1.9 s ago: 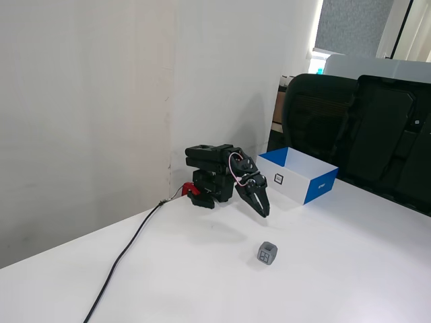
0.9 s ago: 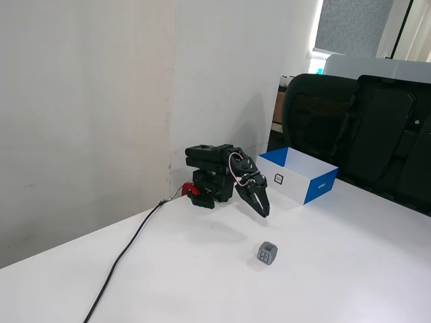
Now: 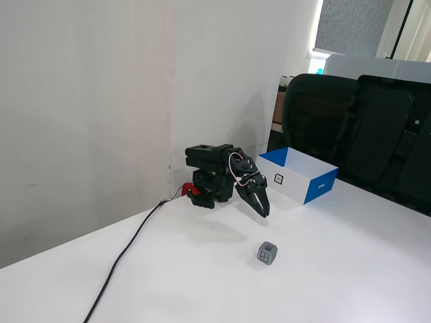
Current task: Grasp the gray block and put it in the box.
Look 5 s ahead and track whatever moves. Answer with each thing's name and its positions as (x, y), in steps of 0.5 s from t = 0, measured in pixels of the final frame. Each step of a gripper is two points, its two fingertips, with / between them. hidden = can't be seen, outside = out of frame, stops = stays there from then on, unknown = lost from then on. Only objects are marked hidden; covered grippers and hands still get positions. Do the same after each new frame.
black gripper: (265, 217)/(267, 215) (260, 217)/(263, 216) (255, 217)/(258, 217) (253, 214)/(257, 214) (251, 221)/(255, 221) (251, 228)/(262, 231) (253, 235)/(271, 240) (257, 239)/(277, 247) (259, 242)/(278, 252) (259, 244)/(276, 255) (259, 246)/(274, 255)

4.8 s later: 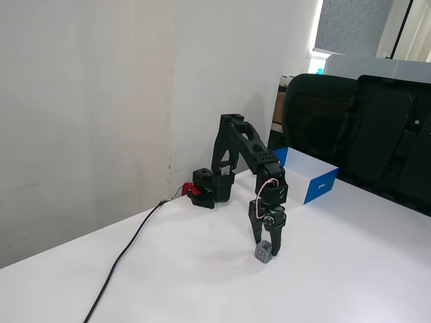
gray block: (265, 252) (265, 252) (284, 242) (312, 208) (317, 171) (302, 154) (292, 154) hidden hidden hidden hidden
black gripper: (259, 246)/(274, 256) (261, 246)/(274, 255) (277, 235)/(293, 244) (305, 204)/(321, 209) (310, 171)/(324, 172) (296, 153)/(305, 151) (293, 158)/(299, 155) (307, 167)/(311, 165) (303, 181)/(307, 179) (287, 198)/(290, 196) (271, 215)/(274, 213)

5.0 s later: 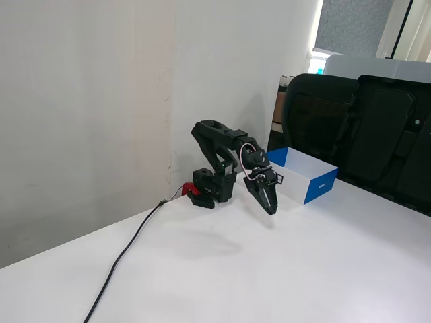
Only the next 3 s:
black gripper: (271, 215)/(274, 213) (261, 222)/(264, 221) stops

